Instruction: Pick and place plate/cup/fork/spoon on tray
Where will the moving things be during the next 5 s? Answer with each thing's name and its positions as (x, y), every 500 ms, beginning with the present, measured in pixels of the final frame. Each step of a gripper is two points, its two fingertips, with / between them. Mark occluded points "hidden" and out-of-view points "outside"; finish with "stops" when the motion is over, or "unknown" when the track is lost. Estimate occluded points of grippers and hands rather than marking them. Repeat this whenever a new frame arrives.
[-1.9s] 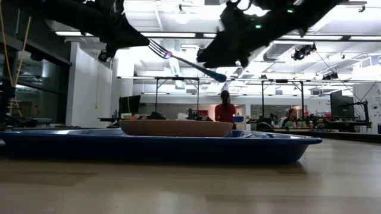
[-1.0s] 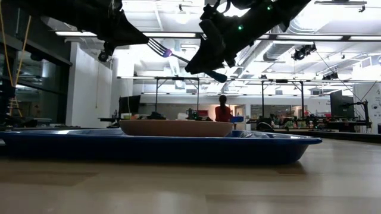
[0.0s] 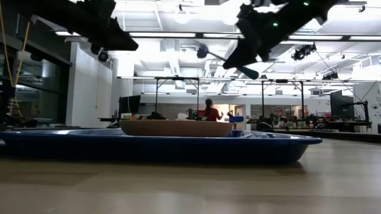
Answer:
iridescent metal fork: (222, 60) (231, 40) (199, 33) (185, 31) (185, 31) (183, 35) (177, 44) (168, 58) (181, 66) (184, 62) (185, 62)
robot's left gripper: (136, 48)/(137, 47) (152, 30)/(154, 24) (182, 39)/(184, 28) (183, 27)/(183, 13) (183, 24)/(183, 14) (183, 21)/(183, 21) (174, 33)/(174, 33) (169, 50)/(169, 50) (186, 55)/(186, 55) (187, 52)/(187, 52) (188, 51)/(188, 51)
robot's right gripper: (223, 68)/(223, 68) (226, 44)/(226, 44) (185, 46)/(185, 46) (181, 41)/(181, 41) (182, 40)/(182, 40) (181, 40)/(181, 40) (191, 42)/(194, 48) (193, 42)/(196, 50) (191, 31)/(194, 41) (183, 29)/(186, 39) (184, 31)/(185, 33)

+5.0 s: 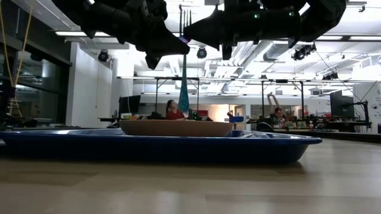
iridescent metal fork: (185, 62) (185, 61) (195, 54) (199, 23) (195, 4) (188, 1) hidden (185, 0) (182, 14) (173, 47) (170, 95)
robot's left gripper: (188, 51)/(188, 51) (188, 52)/(188, 51) (175, 46)/(176, 42) (158, 18)/(158, 15) (175, 29)/(176, 25) (174, 16)/(174, 8) (172, 9)/(172, 1) (172, 7)/(172, 7) (158, 17)/(158, 17) (123, 40)/(123, 40) (105, 75)/(105, 75)
robot's right gripper: (184, 31)/(185, 33) (184, 33)/(184, 33) (197, 32)/(197, 32) outside outside outside outside outside outside outside/(244, 1) (237, 3)/(246, 10)

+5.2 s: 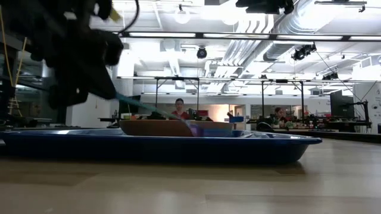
iridescent metal fork: (171, 117) (175, 123) (174, 127) (174, 127) hidden hidden hidden hidden (173, 136) (169, 138) (166, 139)
blue tray: (157, 146) (157, 146) (157, 146) (157, 146) (157, 146) (157, 146) (157, 146) (157, 146) (151, 146) stops
robot's left gripper: (112, 94)/(112, 94) (117, 109)/(117, 108) (116, 117)/(117, 115) (118, 117)/(119, 116) (114, 122)/(117, 117) (125, 100)/(126, 91) (142, 42)/(142, 42) (141, 32)/(141, 32) stops
robot's right gripper: (237, 4)/(246, 10) (238, 9)/(246, 15) (238, 10)/(246, 16) (238, 9)/(246, 16) (238, 9)/(246, 16) (237, 12)/(243, 19) (251, 100)/(255, 104) (219, 129)/(231, 140) (216, 134)/(226, 143) (216, 137)/(219, 139) (218, 134)/(218, 134)

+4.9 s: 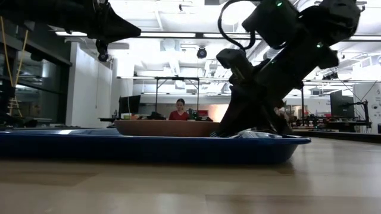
iridescent metal fork: (166, 140) (170, 138) (177, 141) hidden hidden hidden hidden hidden hidden hidden hidden
robot's left gripper: (140, 33)/(140, 32) (140, 32)/(140, 32) (140, 32)/(140, 32) (140, 32)/(140, 32) (141, 32)/(141, 32) (137, 29)/(137, 29) (130, 14)/(130, 14) (124, 14)/(124, 14) (124, 15)/(124, 15) (124, 15)/(124, 15) (113, 27)/(113, 27)
robot's right gripper: (217, 135)/(217, 135) (225, 126)/(225, 126) (231, 128)/(231, 128) (230, 127)/(233, 131) (227, 107)/(239, 121) (280, 68)/(286, 72) (260, 41)/(264, 43) (221, 21)/(224, 26) (220, 25)/(223, 29) stops

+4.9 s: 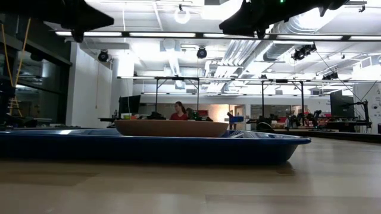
robot's left gripper: (115, 22)/(114, 22) (106, 25)/(106, 25) (99, 25)/(99, 25) (98, 30)/(98, 30) (98, 43)/(98, 43) (99, 44)/(99, 44) (99, 41)/(99, 41) (99, 41)/(99, 41) (99, 49)/(99, 49) stops
robot's right gripper: (220, 27)/(223, 31) (220, 27)/(223, 32) (220, 28)/(223, 32) (229, 35)/(231, 40) (236, 27)/(238, 32) (255, 10)/(256, 17) (292, 17)/(290, 25) (296, 36)/(292, 44) (294, 55)/(291, 62) (294, 56)/(291, 62) (295, 52)/(291, 58)

